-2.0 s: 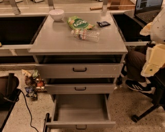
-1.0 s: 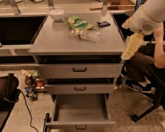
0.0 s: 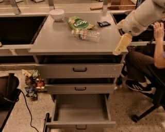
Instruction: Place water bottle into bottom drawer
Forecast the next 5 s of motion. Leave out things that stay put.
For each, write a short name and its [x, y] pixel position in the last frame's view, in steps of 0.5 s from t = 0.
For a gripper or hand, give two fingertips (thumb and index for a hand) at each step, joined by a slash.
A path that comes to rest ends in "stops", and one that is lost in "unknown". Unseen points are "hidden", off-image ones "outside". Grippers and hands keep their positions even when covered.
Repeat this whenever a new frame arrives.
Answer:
robot gripper with yellow fingers: [114, 54]/[117, 47] [110, 46]/[111, 40] [103, 40]/[105, 35] [97, 39]/[99, 33] [95, 40]/[97, 34] [89, 40]/[91, 33] [84, 40]/[86, 32] [83, 39]/[85, 32] [82, 39]/[85, 32] [82, 38]/[85, 31] [83, 37]/[85, 30]

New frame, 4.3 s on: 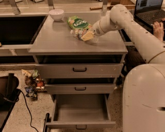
clear plastic water bottle: [85, 36] [85, 34] [86, 33] [85, 34] [81, 42] [79, 49] [79, 53] [81, 69] [84, 88] [85, 92] [86, 96]
robot gripper with yellow fingers: [82, 39]/[85, 31] [82, 37]/[85, 30] [83, 36]/[85, 29] [83, 38]/[84, 31] [80, 46]/[82, 38] [78, 53]/[80, 44] [78, 58]/[80, 48] [80, 74]/[83, 65] [81, 92]/[85, 83] [82, 95]/[86, 87] [84, 99]/[87, 91]
human hand on the left: [163, 28]/[162, 23] [163, 28]/[162, 23] [163, 28]/[162, 23] [163, 28]/[162, 23] outside outside [163, 27]/[161, 22] [163, 28]/[161, 23] [163, 28]/[161, 23] [159, 22]/[154, 20] [155, 16]/[146, 18]

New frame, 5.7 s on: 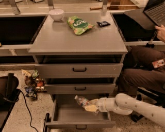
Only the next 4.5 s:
clear plastic water bottle: [87, 105] [87, 109] [87, 109] [87, 108] [88, 108] [89, 107] [89, 107] [89, 107] [89, 108] [89, 109]
robot gripper with yellow fingers: [85, 108]/[88, 102] [85, 112]/[88, 106] [84, 111]/[87, 106] [84, 110]/[88, 106] [85, 109]/[89, 105] [86, 109]/[89, 105] [86, 109]/[89, 105] [85, 109]/[89, 105] [84, 110]/[87, 104] [83, 111]/[86, 104]

